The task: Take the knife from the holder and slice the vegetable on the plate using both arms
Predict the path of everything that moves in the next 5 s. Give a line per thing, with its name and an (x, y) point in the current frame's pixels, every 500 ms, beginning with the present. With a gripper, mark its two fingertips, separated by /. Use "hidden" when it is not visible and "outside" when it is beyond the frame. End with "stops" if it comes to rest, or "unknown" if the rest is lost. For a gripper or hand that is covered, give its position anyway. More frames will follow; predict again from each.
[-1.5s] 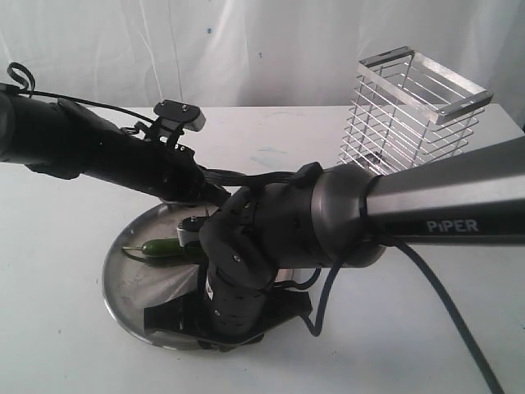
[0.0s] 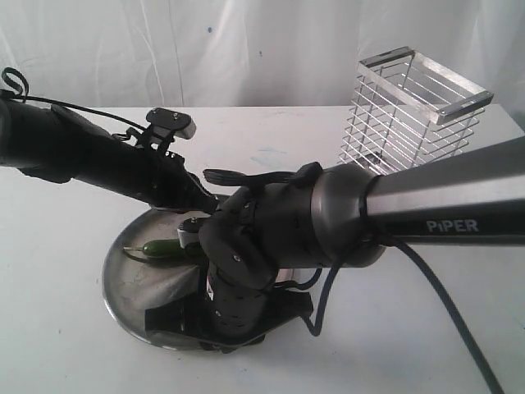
black knife: hidden hidden hidden hidden hidden (220, 250) hidden hidden (210, 302) (207, 302) hidden
green vegetable: (177, 248) (178, 253) (179, 258) (180, 263) (176, 273) (173, 280) stops
left gripper: (215, 211)/(220, 203) (212, 218)/(217, 210) (209, 225)/(214, 216) (207, 231)/(212, 223) (196, 186)/(202, 174) (192, 167)/(199, 154) (199, 190)/(205, 178) (205, 213)/(210, 203) (201, 224)/(206, 214) (201, 225)/(206, 215) (203, 236)/(208, 227)
right gripper: (208, 349)/(226, 352) (214, 364)/(233, 366) (221, 379)/(239, 380) (227, 392)/(245, 392) (218, 356)/(238, 357) (211, 343)/(231, 344) (206, 368)/(225, 369) (201, 392)/(220, 392) (200, 392)/(219, 392) (195, 392)/(214, 392) (195, 392)/(214, 392)

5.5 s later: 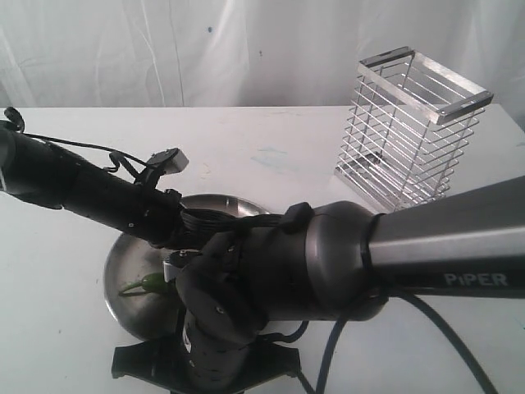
green vegetable: (173, 284) (173, 284) (171, 285) (169, 286) (169, 294) (177, 291) (187, 286) (189, 261) (189, 263) stops
round steel plate: (199, 272) (199, 272) (199, 272) (198, 272) (198, 273) (204, 268) (212, 262) (221, 253) stops
left gripper: (204, 248)/(209, 238) (205, 251)/(210, 241) (200, 253)/(206, 243) (204, 257)/(209, 247) (206, 261)/(211, 251) (181, 218)/(184, 207) (149, 162)/(150, 151) (136, 153)/(136, 133) (145, 154)/(144, 138) (157, 150)/(156, 139) (166, 159)/(166, 148)
right gripper: (195, 392)/(214, 392) (195, 392)/(214, 392) (195, 392)/(213, 392) (191, 392)/(210, 392) (188, 392)/(207, 392) (198, 392)/(217, 392) (211, 392)/(230, 392) (219, 345)/(238, 346) (221, 330)/(238, 331) (205, 362)/(222, 364) (206, 369)/(223, 370)

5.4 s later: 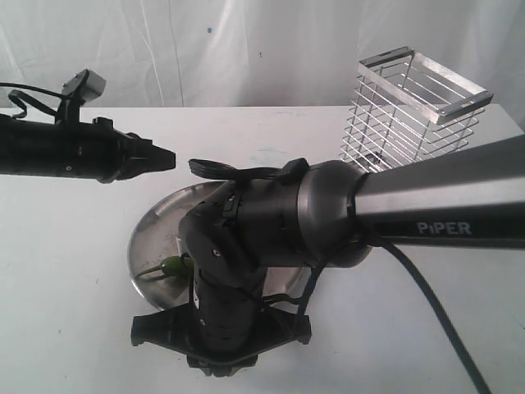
green vegetable: (188, 266) (188, 266) (186, 267) (180, 281) (177, 292) (181, 295) (181, 294) (176, 291) (169, 290) (163, 289) (157, 288)
round steel plate: (221, 253) (221, 253) (220, 253) (213, 260) (207, 266) (206, 267) (206, 267) (206, 268) (201, 270) (197, 272) (192, 274)
left gripper: (174, 167)/(175, 155) (203, 230)/(206, 220) (207, 249)/(211, 239) (204, 256)/(209, 246) (195, 260)/(201, 250) (197, 270)/(202, 260) (200, 263)/(206, 253) (200, 240)/(205, 229) (184, 259)/(196, 242) (168, 279)/(188, 255) (153, 299)/(179, 268)
right gripper: (206, 374)/(223, 376) (206, 375)/(223, 376) (203, 381)/(221, 382) (204, 390)/(222, 391) (206, 392)/(224, 392) (208, 392)/(227, 392) (209, 392)/(228, 392) (210, 392)/(229, 392) (208, 392)/(227, 392) (206, 392)/(224, 392) (203, 392)/(222, 392)

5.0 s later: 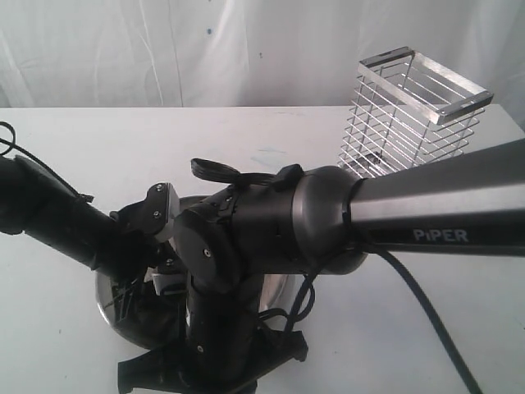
black knife: hidden hidden hidden hidden (206, 297) (213, 286) (218, 283) stops
green vegetable: (157, 288) (176, 258) stops
left gripper: (153, 299)/(179, 268) (167, 280)/(199, 238) (171, 280)/(200, 235) (170, 236)/(171, 200) (155, 202)/(151, 175) (147, 196)/(155, 171) (161, 204)/(175, 181) (178, 211)/(192, 193) (194, 215)/(203, 201) (207, 218)/(213, 208) (209, 220)/(215, 210)
right gripper: (203, 392)/(222, 392) (217, 386)/(235, 382) (212, 392)/(231, 392) (212, 392)/(231, 392) (206, 386)/(225, 385) (214, 372)/(232, 369) (222, 366)/(240, 363) stops

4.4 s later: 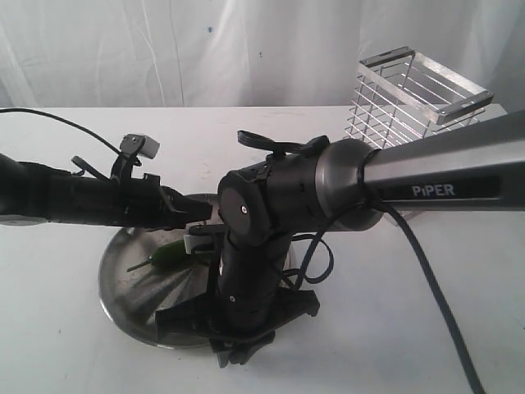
black knife: (218, 285) (218, 286) hidden hidden hidden hidden (233, 213) (230, 230) (226, 256) (226, 262) (226, 262)
green vegetable slice: hidden hidden hidden hidden hidden hidden (221, 260) hidden hidden hidden (253, 261)
left gripper: (207, 218)/(212, 208) (209, 220)/(215, 210) (202, 224)/(209, 215) (198, 228)/(204, 218) (178, 209)/(182, 197) (143, 176)/(144, 163) (108, 142)/(106, 129) (91, 126)/(88, 111) (85, 121)/(82, 105) outside outside
right gripper: (222, 367)/(240, 364) (223, 369)/(241, 365) (224, 369)/(242, 366) (228, 375)/(246, 371) (232, 360)/(251, 357) (234, 330)/(253, 329) (235, 300)/(255, 300) (239, 284)/(264, 282) (243, 277)/(276, 271) outside outside

